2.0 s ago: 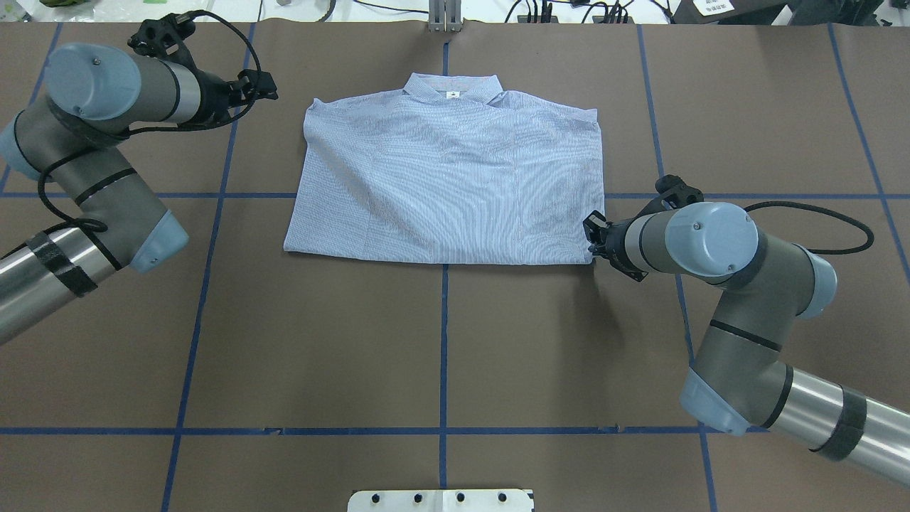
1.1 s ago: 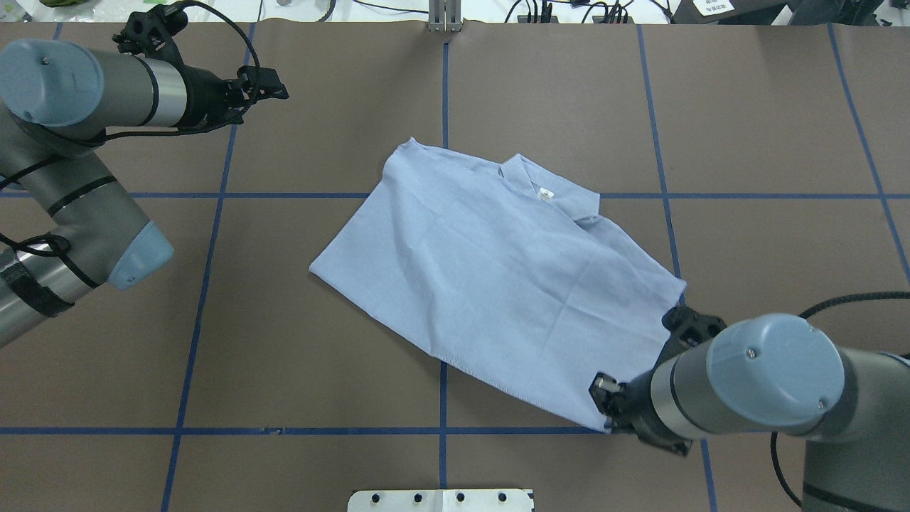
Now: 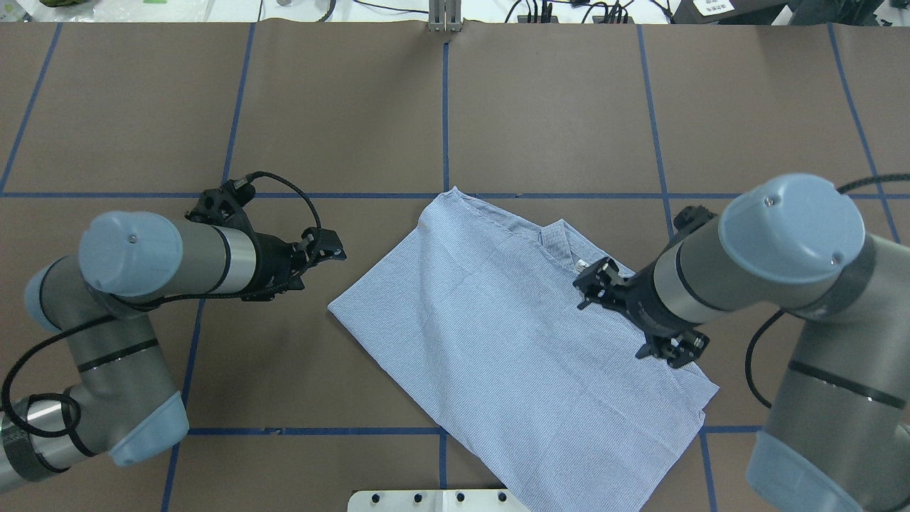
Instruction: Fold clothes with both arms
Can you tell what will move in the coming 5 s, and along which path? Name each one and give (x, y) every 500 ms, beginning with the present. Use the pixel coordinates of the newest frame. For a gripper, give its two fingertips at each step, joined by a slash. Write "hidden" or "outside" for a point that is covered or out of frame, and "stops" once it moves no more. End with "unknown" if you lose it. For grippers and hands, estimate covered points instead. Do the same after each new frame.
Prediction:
light blue striped shirt: (529, 353) (529, 353) (529, 353) (529, 353) (528, 351) (494, 320) (456, 283) (446, 263) stops
robot's left gripper: (301, 279)/(341, 251) (318, 310)/(352, 289) (330, 314)/(358, 296) (334, 312)/(357, 297) (343, 303)/(344, 303) (335, 234)/(335, 234) (345, 120)/(345, 120) (346, 101)/(362, 92) (311, 130)/(340, 113) stops
robot's right gripper: (585, 311)/(638, 356) (602, 245)/(654, 281) (602, 238)/(652, 273) (603, 239)/(653, 274) (603, 239)/(652, 274) (603, 239)/(652, 274) (592, 243)/(642, 277) (556, 258)/(606, 291) (502, 320)/(548, 356) (489, 353)/(530, 392) (492, 363)/(530, 398)

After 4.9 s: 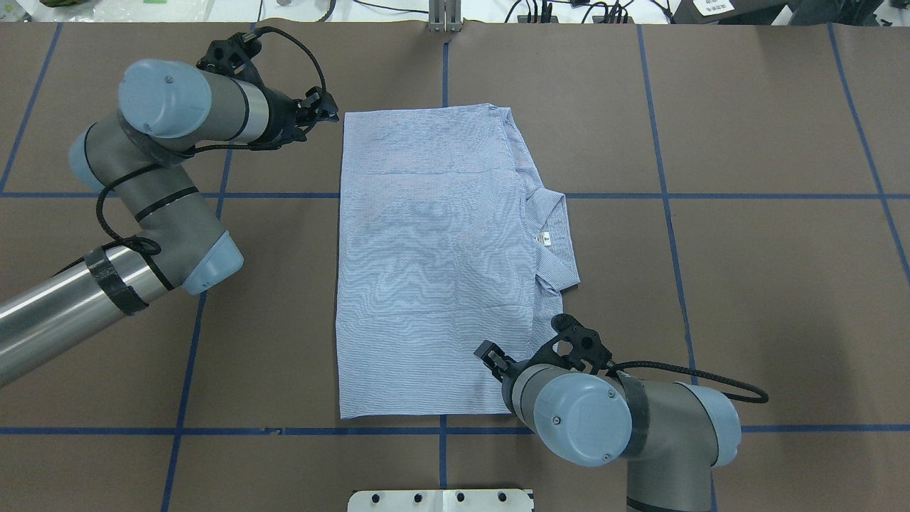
robot's left gripper: (305, 134)/(335, 117) (305, 135)/(335, 117) (306, 135)/(336, 117) (307, 135)/(337, 117) (308, 135)/(338, 117) (308, 135)/(338, 117) (308, 136)/(338, 118) (308, 137)/(337, 118) (307, 137)/(337, 118) (306, 137)/(336, 119) (301, 160)/(330, 139)
robot's right gripper: (490, 359)/(529, 395) (496, 370)/(526, 397) (511, 383)/(512, 384) (532, 381)/(532, 381) (545, 378)/(549, 381) (539, 368)/(570, 395) (526, 378)/(569, 416) (527, 381)/(567, 419) (533, 385)/(565, 414) (548, 396)/(549, 397) (544, 397)/(544, 397)

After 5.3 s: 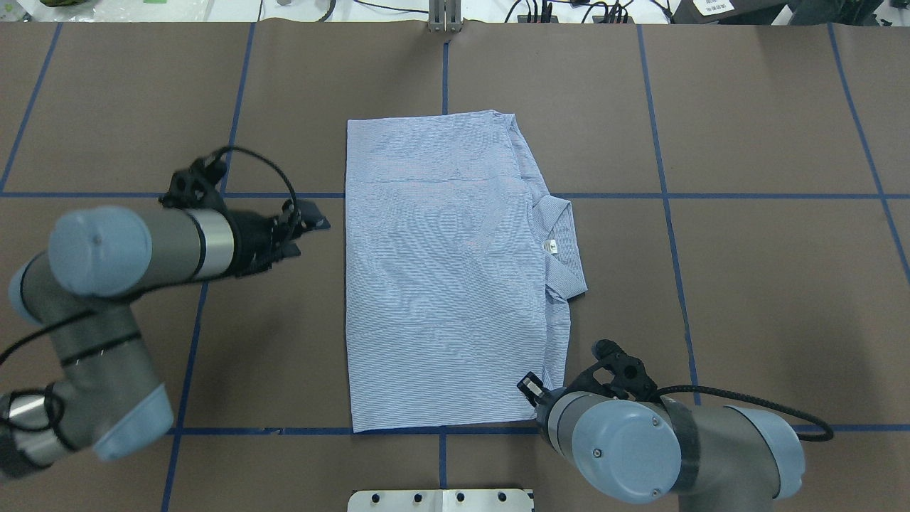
light blue striped shirt: (455, 273) (456, 277) (456, 277) (456, 277) (456, 277) (457, 279) (459, 287) (459, 275) (458, 238) (458, 214) (455, 211)
robot's left gripper: (300, 243)/(328, 219) (324, 397)/(350, 370) (335, 436)/(361, 410) (348, 436)/(369, 416) (352, 433)/(361, 425) (360, 428)/(360, 428) (367, 416)/(368, 416) (357, 316)/(357, 316) (344, 208)/(344, 208) (343, 152)/(344, 152) (348, 134)/(348, 134)
robot's right gripper: (543, 405)/(543, 406) (542, 415)/(542, 415) (542, 415)/(542, 415) (543, 414)/(543, 415) (543, 414)/(544, 415) (545, 413)/(545, 414) (552, 403)/(552, 404) (562, 303)/(562, 304) (557, 206)/(558, 207) (544, 164)/(544, 165) (534, 157)/(534, 158)

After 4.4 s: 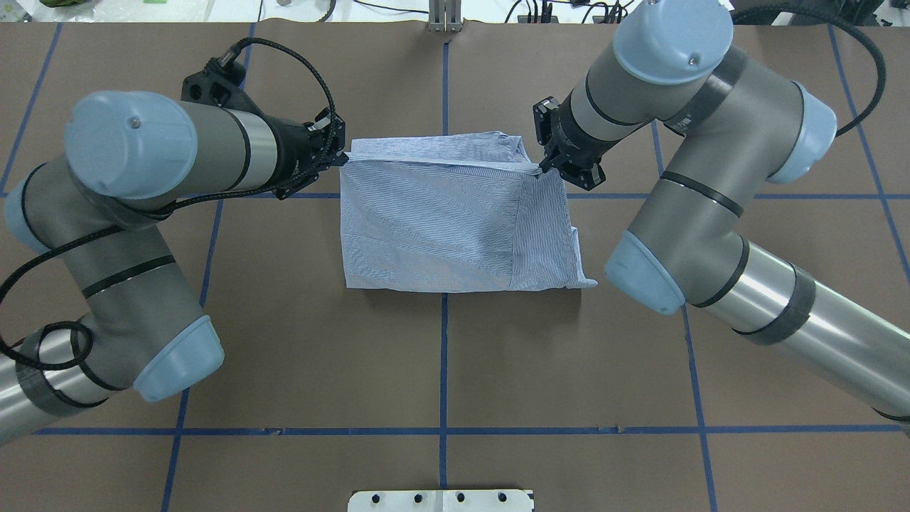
robot's left gripper: (342, 156)/(342, 156) (348, 136)/(348, 136) (349, 121)/(354, 115) (324, 91)/(347, 71) (268, 88)/(296, 77) (126, 81)/(157, 82) outside outside outside outside outside
robot's right gripper: (546, 167)/(546, 167) (534, 158)/(535, 158) (516, 139)/(521, 144) (510, 76)/(547, 110) (586, 53)/(630, 83) (747, 43)/(802, 65) (890, 105)/outside outside outside outside outside

